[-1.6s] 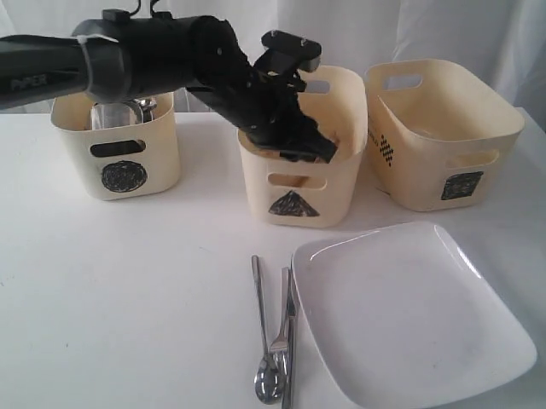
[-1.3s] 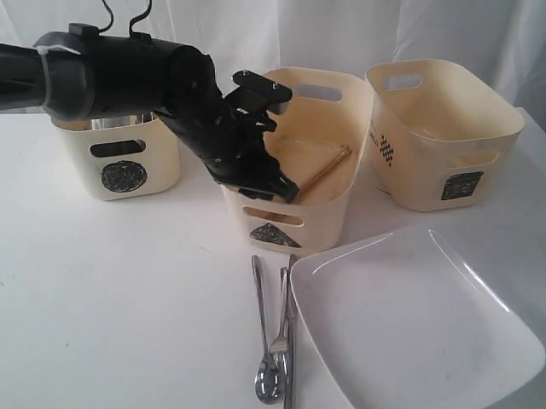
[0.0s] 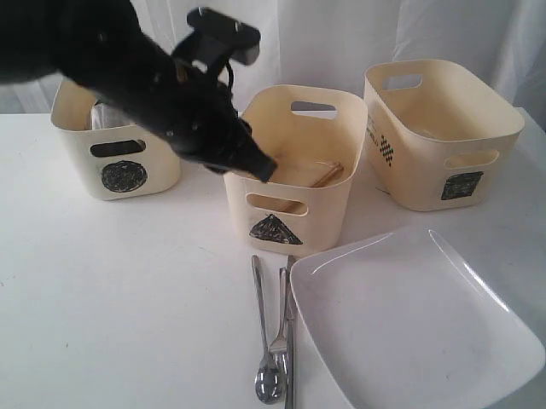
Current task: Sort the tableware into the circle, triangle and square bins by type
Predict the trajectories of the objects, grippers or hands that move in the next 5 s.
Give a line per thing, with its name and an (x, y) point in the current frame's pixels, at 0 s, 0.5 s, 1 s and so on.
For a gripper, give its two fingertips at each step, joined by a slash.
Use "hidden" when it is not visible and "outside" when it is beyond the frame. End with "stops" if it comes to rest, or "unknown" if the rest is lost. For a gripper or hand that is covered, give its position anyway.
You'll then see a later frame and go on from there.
cream bin with triangle mark: (295, 170) (298, 168) (301, 166) (303, 160) stops
metal spoon: (265, 339) (265, 339) (265, 339) (265, 339) (265, 339) (265, 339) (265, 339) (265, 339) (261, 340) (235, 335) (202, 320)
robot's left gripper: (233, 159)/(254, 169) (256, 196)/(265, 200) (266, 196)/(269, 197) (277, 185)/(280, 186) (248, 173)/(251, 174) (236, 241)/(265, 249) (240, 270)/(276, 277) (246, 285)/(281, 292) (240, 299)/(268, 306) (238, 308)/(252, 312) (224, 307)/(231, 310)

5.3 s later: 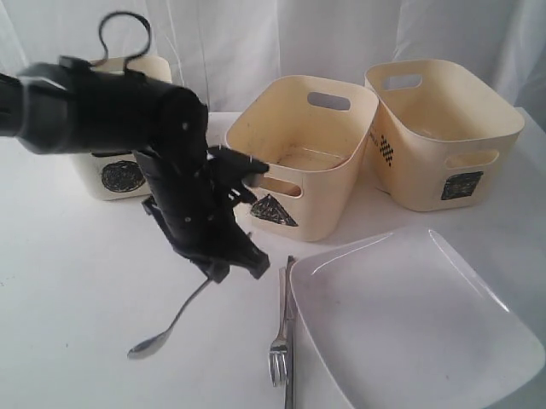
metal spoon: (187, 304) (251, 157) (269, 165) (287, 174) (294, 177) stops
metal fork: (281, 331) (281, 331) (281, 331) (281, 331) (281, 331) (281, 331) (281, 331) (279, 331) (278, 331) (267, 331) (253, 330)
robot's left gripper: (216, 277)/(223, 280) (266, 128)/(274, 130) (315, 38)/(323, 40) (287, 94)/(310, 103) (239, 237)/(263, 247) (249, 300)/(274, 312) (269, 314)/(294, 326) (270, 316)/(295, 328) (269, 320)/(294, 332) (251, 326)/(274, 342) (251, 332)/(265, 342)

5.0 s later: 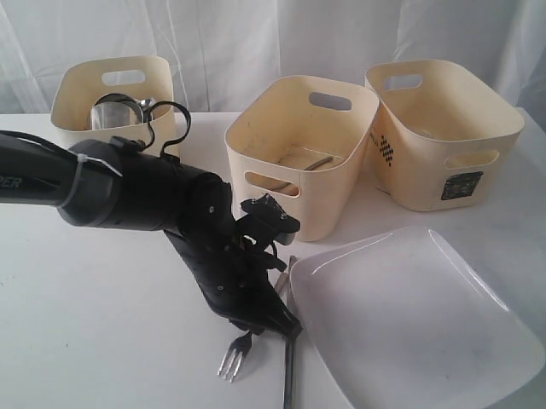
metal fork: (253, 330) (238, 317) (228, 248) (331, 148) (316, 173) stops
robot's left gripper: (251, 332)/(265, 342) (234, 326)/(239, 331) (219, 238)/(225, 242) (327, 94)/(330, 96) (293, 113)/(296, 114) (253, 131)/(256, 133) (251, 278)/(254, 280) (256, 303)/(281, 324) (258, 336)/(288, 363) (270, 328)/(303, 349) (266, 344)/(298, 365)

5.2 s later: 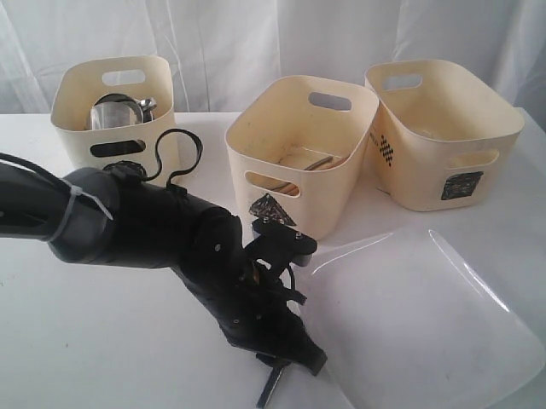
metal table knife: (294, 335) (294, 335) (286, 331) (241, 303) (206, 282) (208, 291) (207, 297) (207, 297) (207, 297) (187, 294) (150, 278)
robot's left gripper: (266, 345)/(298, 366) (270, 357)/(301, 380) (248, 362)/(271, 382) (225, 341)/(238, 350) (173, 291)/(185, 300) (189, 295)/(192, 297) (191, 290)/(227, 303) (178, 292)/(215, 304) (177, 307)/(215, 317) (193, 310)/(206, 314) (131, 285)/(145, 293)

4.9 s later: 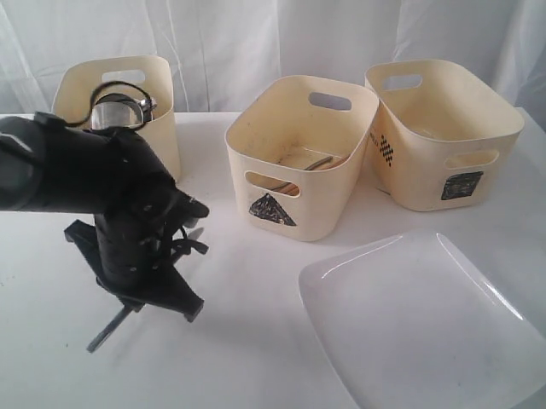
metal table knife: (147, 289) (171, 205) (255, 103) (298, 68) (282, 154) (280, 179) stops
robot's left gripper: (129, 297)/(142, 304) (149, 224)/(164, 229) (236, 104)/(251, 108) (291, 89)/(303, 92) (278, 86)/(305, 94) (240, 43)/(272, 52) (138, 104)/(174, 116) outside/(5, 211) outside outside outside

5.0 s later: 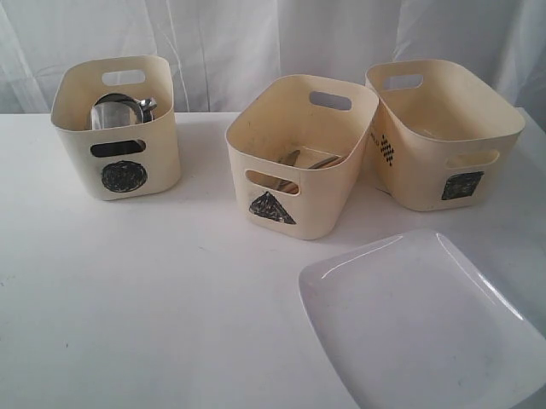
robot's left gripper: outside outside/(9, 358) outside/(17, 379) outside/(20, 384) stops
robot's right gripper: outside outside outside outside outside outside (530, 277)/outside (468, 325)/(492, 286) outside/(436, 365) outside outside

